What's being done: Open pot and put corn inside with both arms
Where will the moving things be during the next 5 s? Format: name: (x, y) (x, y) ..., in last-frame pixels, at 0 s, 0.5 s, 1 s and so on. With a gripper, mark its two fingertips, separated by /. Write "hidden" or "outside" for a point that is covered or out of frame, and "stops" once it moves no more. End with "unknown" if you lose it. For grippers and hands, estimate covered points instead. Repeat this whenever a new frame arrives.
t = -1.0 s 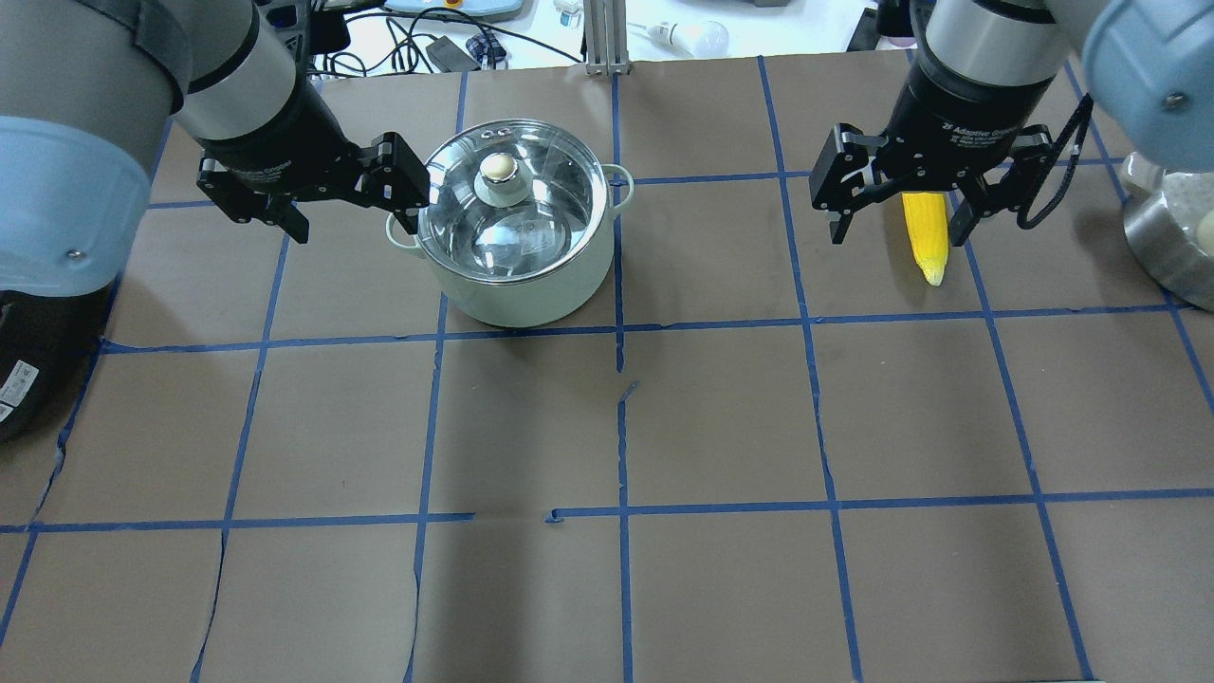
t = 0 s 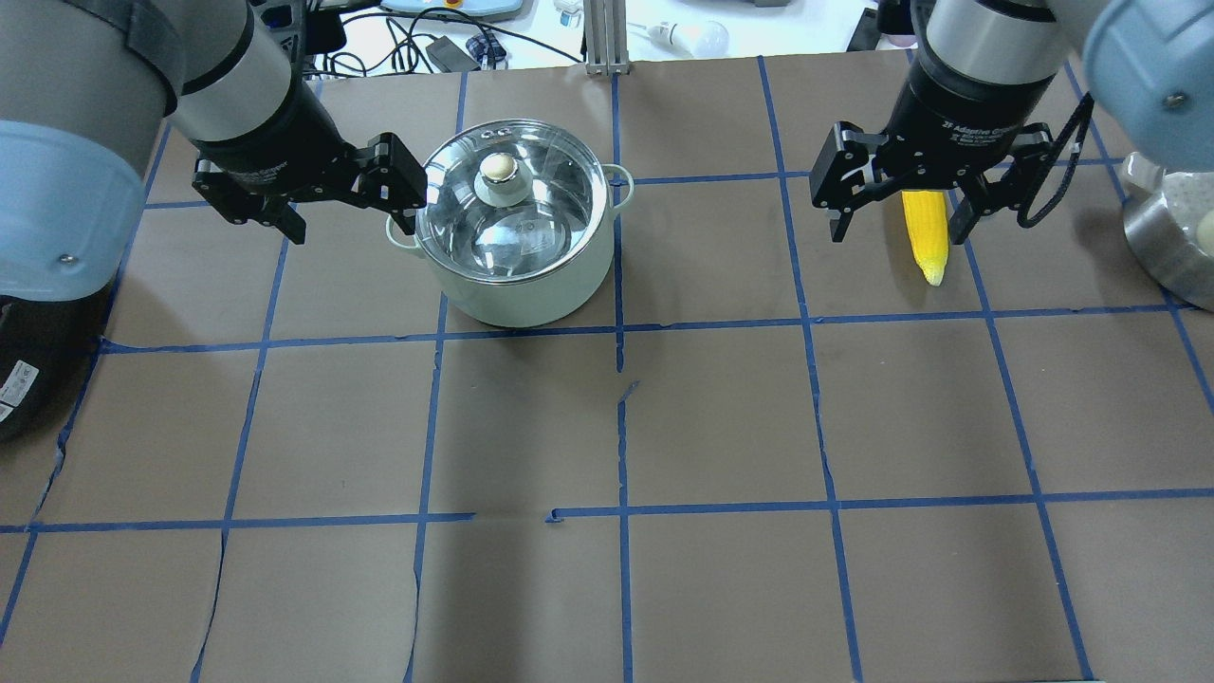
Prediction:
glass pot lid: (510, 199) (510, 199) (510, 199) (510, 199) (510, 199) (510, 199) (510, 199) (510, 199) (510, 199) (506, 190) (497, 172)
yellow corn cob: (926, 224) (926, 224) (926, 224) (926, 224) (926, 224) (926, 224) (926, 224) (926, 224) (926, 224) (926, 216) (927, 199)
robot's left gripper: (308, 235)/(408, 226) (308, 237)/(408, 228) (307, 239)/(407, 230) (307, 239)/(407, 230) (306, 240)/(406, 231) (317, 225)/(412, 215) (375, 178)/(457, 168) (442, 179)/(517, 169) (464, 175)/(535, 167) (480, 181)/(523, 177) (476, 150)/(516, 145)
robot's right gripper: (840, 233)/(949, 235) (840, 233)/(948, 235) (843, 234)/(952, 235) (845, 236)/(954, 237) (847, 234)/(953, 235) (892, 197)/(985, 209) (883, 219)/(959, 229) (897, 243)/(968, 246) (900, 248)/(969, 251) (898, 240)/(961, 244) (917, 228)/(945, 229)

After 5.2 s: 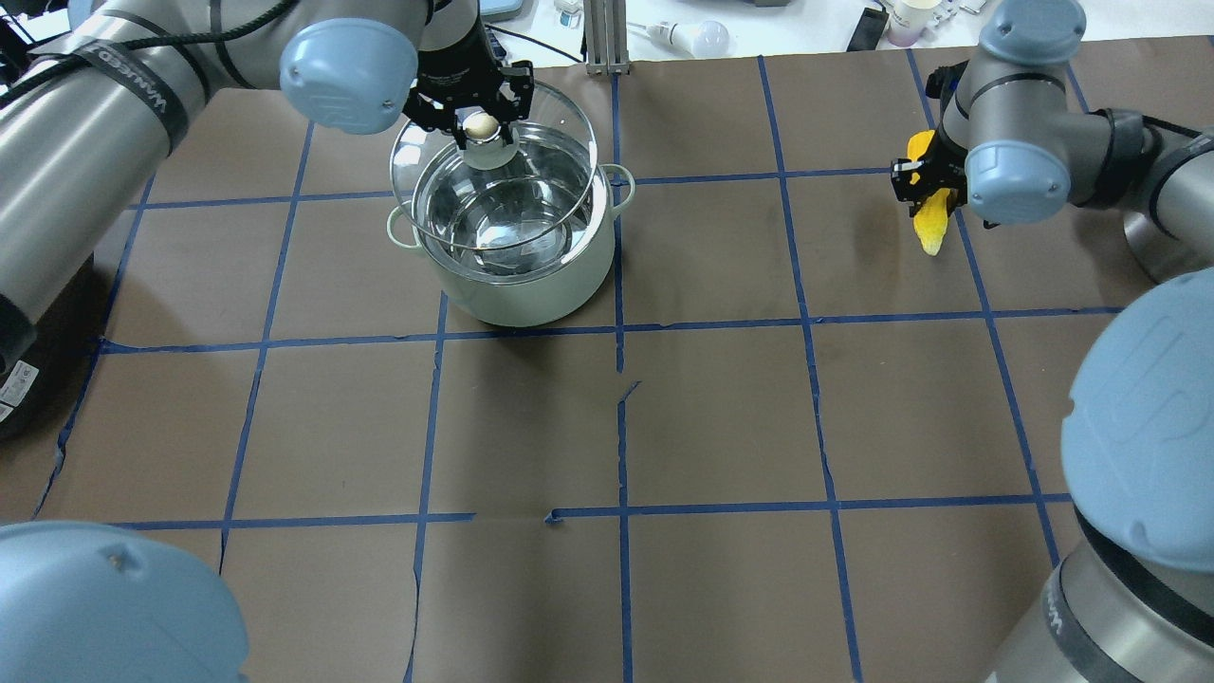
glass pot lid: (493, 163) (393, 201) (287, 251) (265, 285) (268, 308) (269, 327) (269, 341) stops
yellow corn cob: (928, 192) (790, 165) (611, 162) (516, 205) (497, 220) stops
robot's left gripper: (455, 144)/(496, 138) (347, 177)/(388, 175) (251, 229)/(290, 228) (235, 272)/(271, 270) (243, 307)/(278, 305) (239, 329)/(273, 326) (220, 314)/(273, 312) (190, 253)/(263, 251) (237, 186)/(325, 178) (290, 183)/(389, 176) (295, 198)/(396, 191)
robot's right gripper: (914, 199)/(942, 201) (786, 133)/(816, 133) (596, 161)/(621, 160) (495, 221)/(518, 218) (498, 208)/(522, 204) (521, 197)/(556, 191) (511, 186)/(583, 176) (643, 174)/(729, 169) (781, 205)/(880, 203) (817, 201)/(921, 205) (828, 210)/(932, 209)

